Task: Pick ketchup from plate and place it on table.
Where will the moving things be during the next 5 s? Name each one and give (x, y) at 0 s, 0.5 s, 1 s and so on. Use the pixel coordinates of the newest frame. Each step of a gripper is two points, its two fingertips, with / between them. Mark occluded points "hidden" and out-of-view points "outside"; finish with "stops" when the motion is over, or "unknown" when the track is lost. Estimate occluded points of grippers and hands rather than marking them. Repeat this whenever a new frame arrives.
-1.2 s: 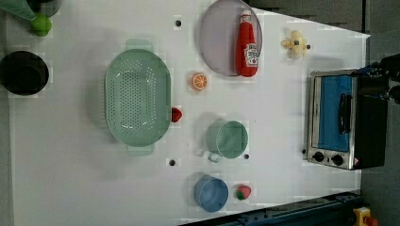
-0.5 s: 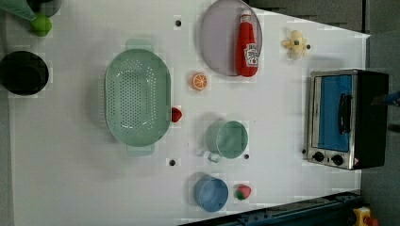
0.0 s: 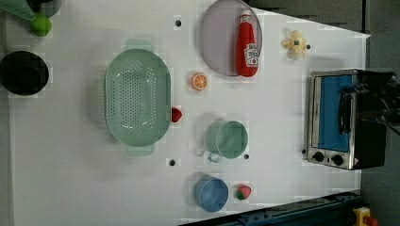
red ketchup bottle: (247, 46) (247, 46) (247, 46) (247, 46) (247, 46) (247, 46) (248, 47) (253, 49) (314, 56) (352, 76) (311, 105)
black robot gripper: (341, 91)/(359, 118) (313, 80)/(332, 100) (284, 69)/(305, 81) (265, 59)/(285, 67) (248, 53)/(267, 60) (238, 49)/(256, 54) (235, 48)/(253, 52) (242, 50)/(259, 54) (302, 54)/(325, 60) (338, 72)/(363, 80) (299, 102)/(320, 108)

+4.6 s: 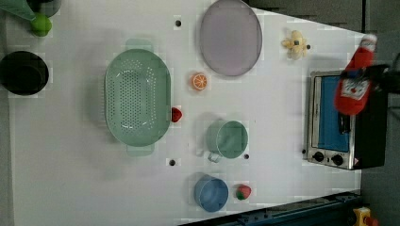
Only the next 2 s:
red ketchup bottle: (356, 79) (305, 108) (266, 126) (261, 119) (257, 115)
black robot gripper: (341, 75)/(366, 83) (293, 105)/(314, 111) (255, 124)/(273, 129) (275, 99)/(294, 108) (294, 80)/(313, 92)

